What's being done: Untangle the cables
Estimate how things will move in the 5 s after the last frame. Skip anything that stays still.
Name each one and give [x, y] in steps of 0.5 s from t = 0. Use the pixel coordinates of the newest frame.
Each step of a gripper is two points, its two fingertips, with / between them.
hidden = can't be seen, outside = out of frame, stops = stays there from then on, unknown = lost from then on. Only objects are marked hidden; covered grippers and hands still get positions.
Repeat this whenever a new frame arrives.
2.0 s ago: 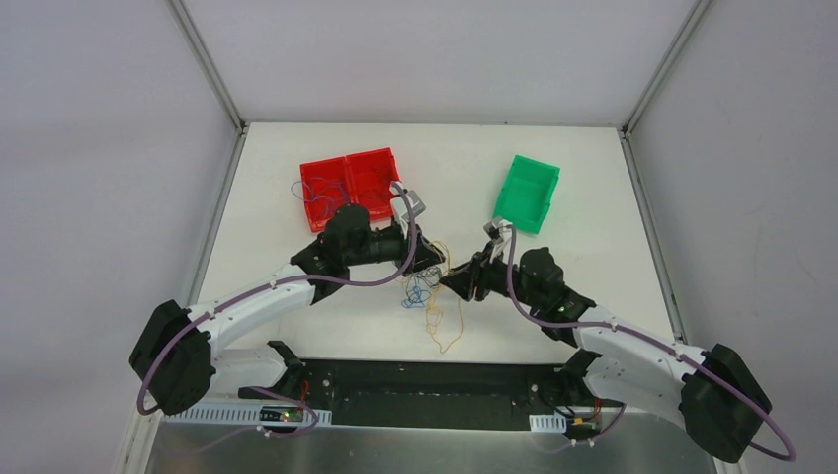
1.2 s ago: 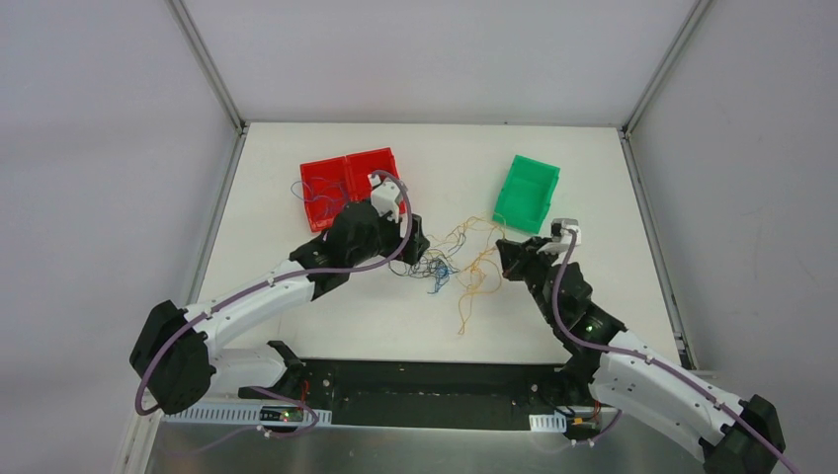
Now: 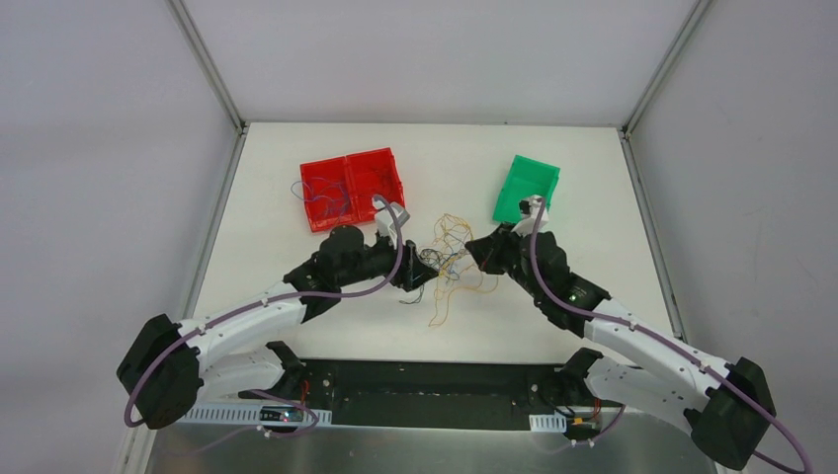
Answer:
yellow cable: [453, 259] [448, 262] [446, 273] [431, 276] [429, 274] [441, 264] [448, 257] [444, 258] [437, 259] [442, 254] [457, 255]
yellow cable: [454, 272] [452, 275] [451, 284] [437, 286] [431, 282] [443, 276] [450, 272] [446, 271] [438, 273] stops
blue cable: [452, 264] [448, 267] [447, 271] [443, 265] [445, 266] [443, 268] [441, 270] [437, 270] [431, 269] stops
black cable: [428, 268] [427, 272] [424, 277] [424, 278] [424, 281] [425, 277] [426, 275] [424, 277] [415, 275] stops
robot's left gripper: [424, 257]/[439, 269] [441, 264]/[448, 271] [447, 267]/[447, 267] [427, 260]/[427, 261] [428, 258]/[428, 259] [417, 247]/[433, 265] [426, 252]/[439, 267] [433, 260]/[433, 260] [403, 243]/[403, 244] [393, 241]/[394, 241] [391, 241]/[391, 241]
robot's right gripper: [467, 243]/[467, 243] [457, 249]/[457, 249] [446, 253]/[457, 251] [433, 270]/[441, 266] [422, 289]/[423, 288] [442, 265]/[442, 265] [442, 264]/[442, 264] [437, 271]/[437, 271] [484, 244]/[484, 244] [510, 242]/[510, 242] [572, 251]/[572, 251]

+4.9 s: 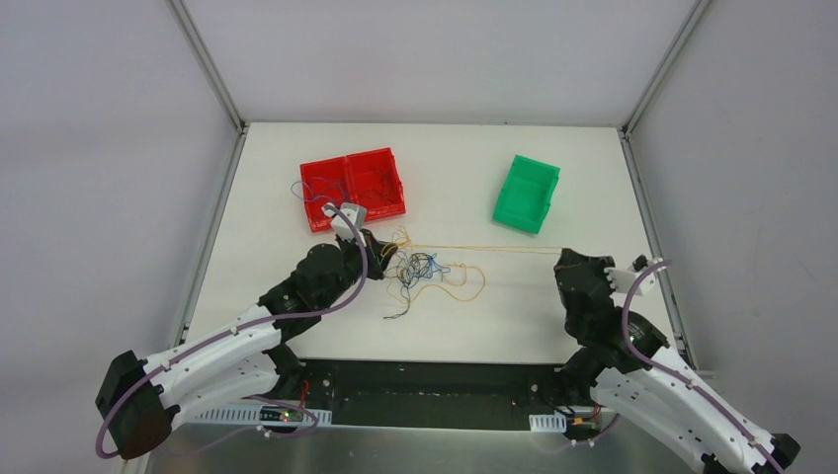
yellow cable: [458, 254] [450, 261] [450, 283] [445, 305] [418, 318] [415, 309] [414, 299] [418, 280] [420, 296] [420, 306] [420, 316]
yellow cable: [433, 272] [437, 274] [440, 284] [440, 294] [433, 302] [441, 309] [444, 308] [435, 297] [438, 295] [440, 299] [442, 304]
blue cable: [429, 268] [428, 270] [431, 283] [435, 297] [444, 310] [445, 324] [446, 331] [442, 319] stops
black cable: [411, 274] [412, 276] [417, 291] [422, 303] [429, 308] [427, 309] [425, 308] [419, 299] stops
robot's left gripper: [390, 241]/[391, 241] [410, 246]/[411, 247] [441, 277]/[441, 277] [439, 279]/[439, 280] [435, 275]/[435, 276] [429, 264]/[429, 264] [425, 260]/[425, 260] [391, 239]/[392, 240] [412, 251]/[412, 251] [425, 264]/[426, 264] [431, 269]/[432, 270]
robot's right gripper: [570, 249]/[570, 249] [539, 236]/[553, 247] [461, 262]/[473, 257] [442, 281]/[446, 276] [438, 289]/[440, 285] [436, 296]/[437, 293] [435, 289]/[435, 289] [500, 236]/[500, 236] [454, 265]/[461, 263] [437, 277]/[443, 271] [434, 282]/[437, 279]

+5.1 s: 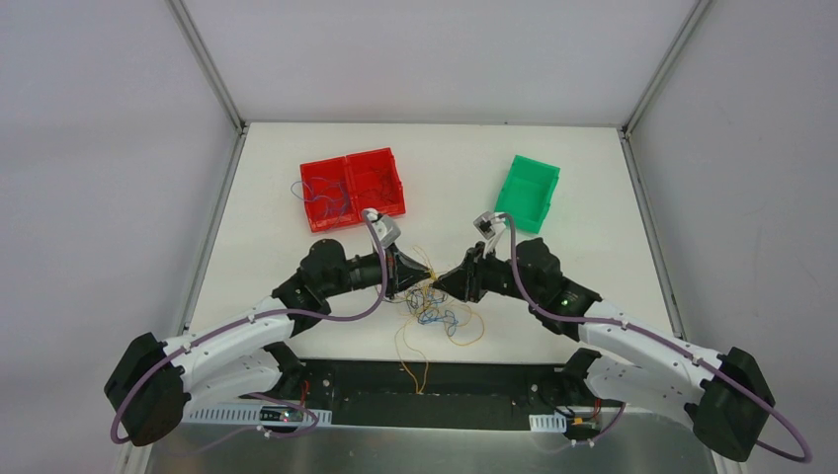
yellow cable: [420, 319] [431, 297] [442, 274] [453, 257] [420, 269] [434, 284] [439, 293] [439, 297] [439, 298] [453, 293] [493, 276]
yellow cable: [443, 305] [444, 302] [445, 300] [436, 287] [434, 285] [442, 296] [446, 303] [446, 306] [446, 308] [444, 307] [437, 299]
blue cable: [439, 314] [448, 316] [457, 317] [449, 308] [448, 305] [449, 309] [450, 314] stops
black cable: [419, 297] [430, 291] [441, 286] [435, 280] [423, 279] [430, 287] [433, 297] [433, 302] [434, 304] [434, 301] [430, 294]
robot's left gripper: [432, 270]/[432, 271] [427, 261]/[428, 262] [418, 254]/[419, 255] [391, 243]/[392, 243] [384, 238]/[384, 239] [429, 264]/[429, 264] [440, 279]/[440, 279] [441, 286]/[441, 286] [439, 284]/[439, 284] [438, 280]/[438, 280] [417, 252]/[418, 252]
robot's right gripper: [433, 283]/[436, 281] [443, 268]/[443, 268] [480, 248]/[480, 248] [572, 241]/[572, 241] [599, 248]/[600, 249] [455, 274]/[464, 269] [448, 280]/[460, 268] [440, 301]/[446, 285] [442, 297]/[444, 291] [451, 284]/[451, 284] [528, 238]/[528, 238]

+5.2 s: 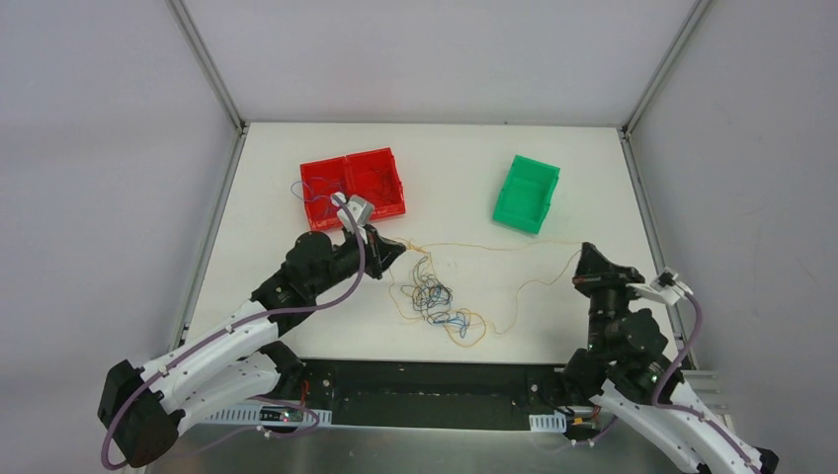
yellow cable: [511, 268] [560, 279] [554, 267] [556, 259] [551, 259] [546, 262] [533, 272] [530, 272] [527, 272] [507, 253] [495, 215]
yellow cable: [433, 296] [426, 293] [431, 297] [433, 290] [432, 276] [423, 262] [418, 286] stops
robot's left gripper: [403, 242]/[403, 242] [384, 238]/[384, 239] [411, 248]/[411, 248] [415, 251]/[415, 251] [423, 211]/[424, 212] [406, 197]/[407, 197] [389, 234]/[389, 234] stops
robot's right gripper: [589, 243]/[589, 243] [619, 254]/[619, 255] [479, 250]/[504, 247] [440, 272]/[461, 260] [424, 286]/[442, 266] [463, 250]/[494, 245] [538, 256]/[573, 279] [548, 252]/[580, 274] [547, 251]/[569, 264] [548, 255]/[548, 255] [516, 217]/[516, 217]

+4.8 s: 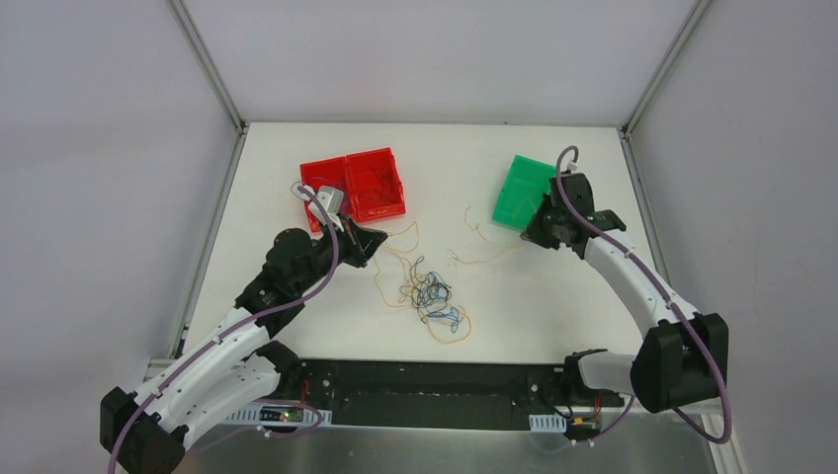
green plastic bin: [526, 194] [526, 194] [526, 194] [526, 194] [526, 194] [525, 196] [516, 199] [510, 217] stops
yellow cable: [492, 241] [498, 184] [529, 173] [528, 186] [523, 180] [519, 192] [511, 202] [503, 220] [505, 221] [501, 220] [497, 219]
robot's right gripper: [524, 235]/[524, 235] [528, 188]/[528, 188] [589, 167]/[589, 167] [572, 178]/[572, 178] [526, 185]/[526, 185] [517, 201]/[517, 201] [506, 214]/[506, 214] [499, 235]/[510, 238] [514, 218]/[529, 222] [512, 193]/[537, 201] [449, 219]/[473, 212]

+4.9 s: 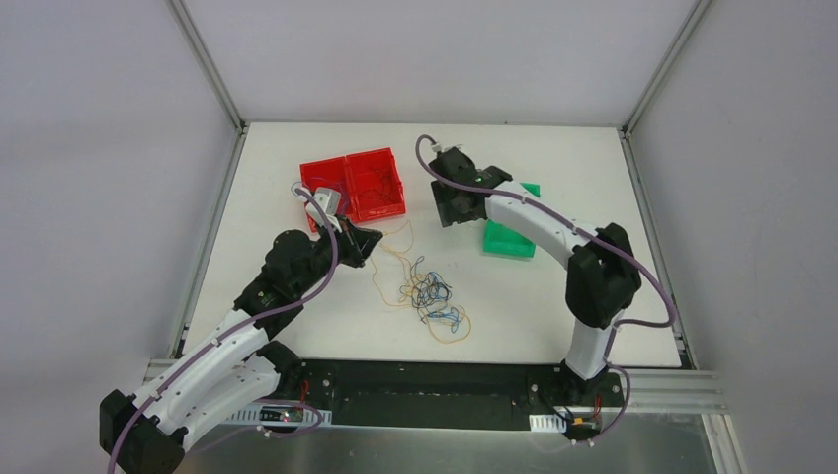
yellow cable: [498, 219] [493, 219] [493, 220] [494, 223] [500, 224] [510, 224] [515, 226] stops
yellow cable: [416, 280] [416, 280] [416, 280] [416, 280] [416, 280] [416, 280] [416, 280] [416, 280] [417, 281] [423, 287] [432, 302]
robot's left gripper: [381, 230]/[381, 231] [379, 229]/[380, 229] [379, 229]/[380, 229] [379, 229]/[380, 229] [379, 229]/[380, 229] [379, 229]/[380, 229] [379, 229]/[380, 229] [379, 229]/[380, 229] [381, 230]/[381, 230] [400, 238]/[401, 239] [426, 263]/[426, 264]
robot's right gripper: [454, 217]/[477, 211] [434, 203]/[457, 199] [451, 209]/[471, 208] [460, 215]/[460, 215] [470, 200]/[470, 200] [496, 205]/[496, 205] [508, 216]/[508, 216] [505, 221]/[514, 224] [503, 197]/[525, 206] [450, 249]/[476, 246] [427, 279]/[449, 256]

